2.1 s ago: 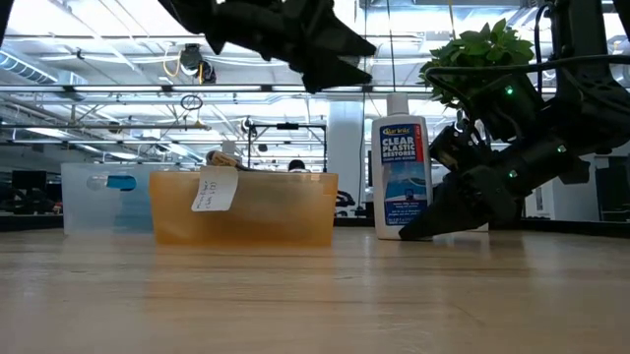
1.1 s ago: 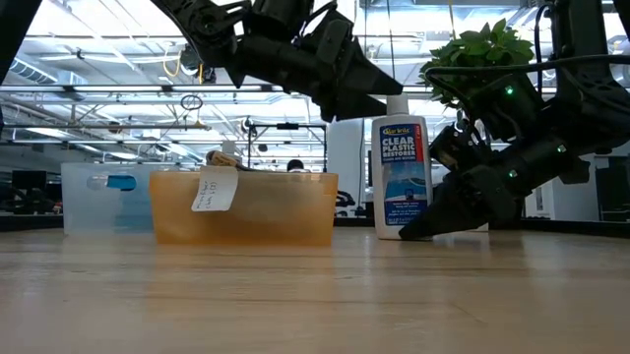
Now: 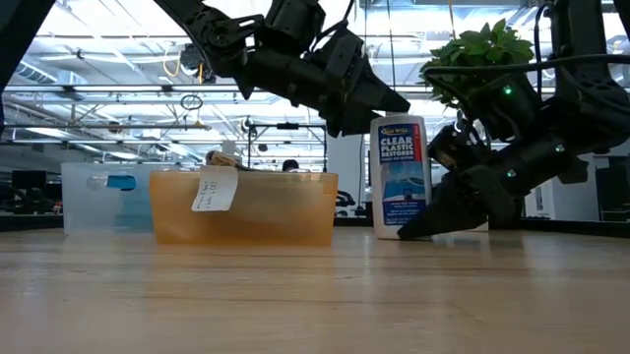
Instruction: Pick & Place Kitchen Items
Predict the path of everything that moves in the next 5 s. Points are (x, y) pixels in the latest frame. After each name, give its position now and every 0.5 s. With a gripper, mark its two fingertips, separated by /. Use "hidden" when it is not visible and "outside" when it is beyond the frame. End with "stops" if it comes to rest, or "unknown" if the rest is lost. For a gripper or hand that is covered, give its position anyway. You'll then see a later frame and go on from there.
white plastic restorer bottle: (400, 169) (398, 169) (375, 151) (292, 78) (238, 122) (214, 167) (209, 178) stops
robot's left gripper: (397, 125)/(408, 104) (399, 120)/(405, 108) (382, 83)/(386, 77) (296, 26)/(299, 21) (237, 84)/(242, 82) (217, 139)/(222, 138) (211, 146)/(223, 143) (207, 133)/(224, 120) (210, 131)/(224, 114) (210, 129)/(225, 111) (213, 127)/(227, 109)
robot's right gripper: (416, 254)/(413, 252) (417, 255)/(415, 253) (415, 254)/(413, 251) (413, 250)/(411, 249) (412, 250)/(412, 248) (411, 248)/(410, 246) (410, 246)/(410, 245) (447, 206)/(448, 206) (503, 197)/(513, 196) (492, 206)/(504, 206) (472, 200)/(485, 201)

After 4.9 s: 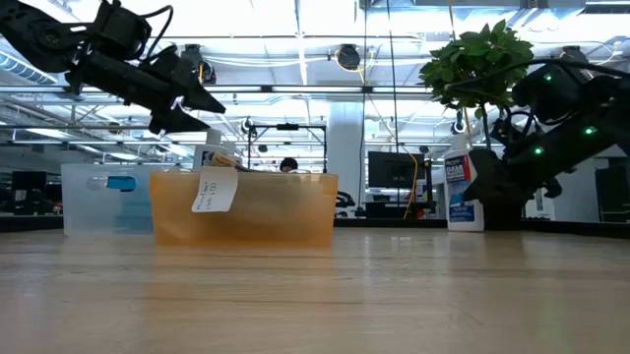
white plastic restorer bottle: (463, 185) (456, 185) (444, 185) (445, 185) (442, 184) (440, 184) (438, 184) (438, 184) (438, 184) (437, 184) (427, 182)
robot's right gripper: (476, 203)/(489, 204) (463, 200)/(476, 198) (444, 192)/(453, 193) (450, 191)/(457, 191) (441, 177)/(447, 179) (426, 170)/(439, 170) (404, 152)/(423, 148) (431, 125)/(450, 121) (424, 135)/(441, 135) (423, 133)/(439, 133) (419, 137)/(424, 137)

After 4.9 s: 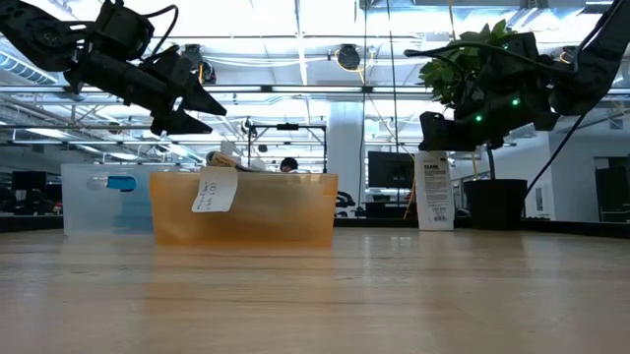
white plastic restorer bottle: (434, 184) (399, 176) (392, 176) (388, 176) (388, 176) (388, 176) (388, 176) (388, 176) (351, 136) (314, 96) (281, 77)
robot's left gripper: (214, 130)/(227, 112) (214, 130)/(227, 112) (243, 113)/(248, 87) (280, 106)/(283, 76) (333, 80)/(337, 56) (378, 109)/(391, 92) (382, 120)/(399, 105) (385, 129)/(404, 113) (390, 122)/(399, 113) (355, 71)/(360, 67) (283, 37)/(288, 33)
robot's right gripper: (424, 139)/(430, 140) (392, 123)/(395, 125) (384, 129)/(385, 131) (380, 118)/(384, 124) (390, 69)/(392, 84) (413, 32)/(409, 50) (412, 37)/(409, 53) stops

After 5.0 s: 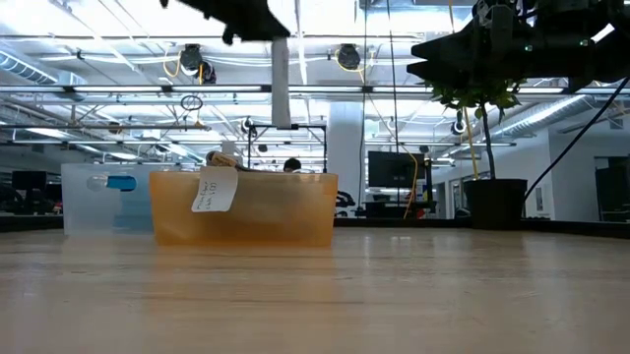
white plastic restorer bottle: (281, 77) (287, 148) (296, 178) (297, 182) stops
robot's left gripper: (283, 37)/(288, 33) (290, 108)/(295, 105) (299, 137)/(305, 135) (297, 143)/(305, 139) (281, 121)/(295, 111) (247, 15)/outside outside (154, 77)/(137, 53) (168, 110)/(155, 92) (170, 109)/(159, 88) (170, 109)/(159, 88)
robot's right gripper: (412, 40)/(408, 56) (410, 44)/(409, 60) (409, 47)/(408, 62) (409, 49)/(408, 64) (409, 50)/(408, 64) (409, 50)/(408, 65) (409, 52)/(408, 66) (409, 51)/(408, 67) (426, 51)/(425, 73) (473, 82)/(468, 101) (471, 79)/(470, 95)

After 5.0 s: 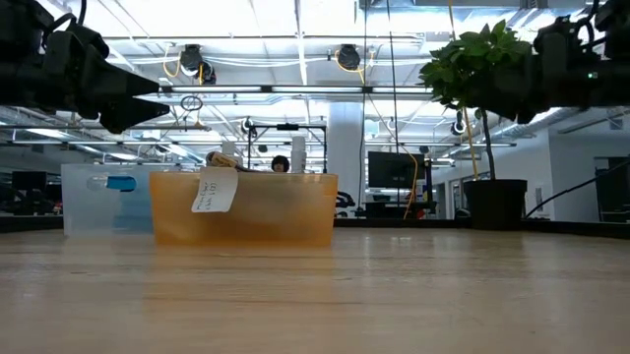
robot's right gripper: (471, 79)/(470, 95) (470, 115)/(470, 121) (471, 125)/(470, 130) stops

